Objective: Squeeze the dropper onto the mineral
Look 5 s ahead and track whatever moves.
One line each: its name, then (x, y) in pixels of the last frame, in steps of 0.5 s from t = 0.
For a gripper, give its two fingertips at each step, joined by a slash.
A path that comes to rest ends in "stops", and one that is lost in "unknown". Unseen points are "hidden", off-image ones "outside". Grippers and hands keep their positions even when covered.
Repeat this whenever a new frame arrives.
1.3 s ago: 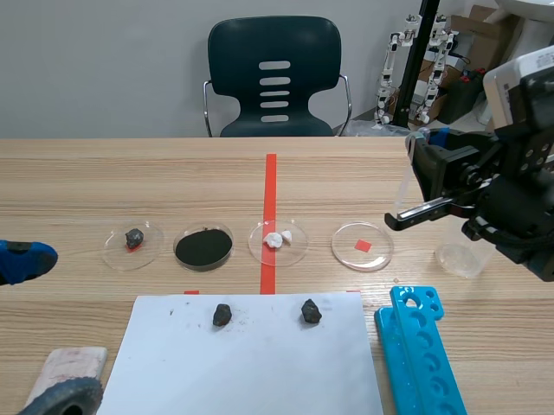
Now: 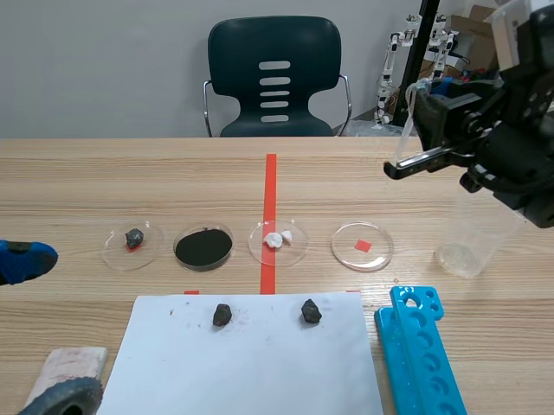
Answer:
clear plastic dropper: (404, 131) (361, 142) (317, 153) (274, 164) (276, 169) (279, 174) stops
robot's right gripper: (416, 92)/(423, 90) (351, 81)/(357, 79) (307, 114)/(312, 112) (275, 127)/(280, 125) (274, 135)/(279, 133) (276, 142)/(281, 140) stops

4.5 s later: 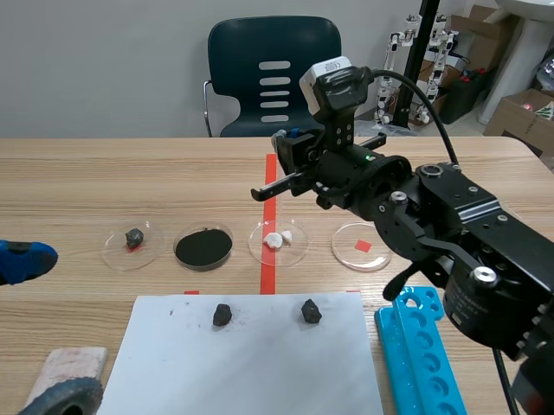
clear plastic dropper: (280, 173) (280, 173) (280, 173) (283, 170) (300, 159) (340, 163) (363, 165) (364, 171) stops
robot's right gripper: (278, 139)/(280, 139) (279, 139)/(281, 139) (279, 139)/(281, 139) (280, 142)/(282, 141) (301, 119)/(303, 119) (355, 115)/(357, 114) (376, 114)/(379, 113) stops

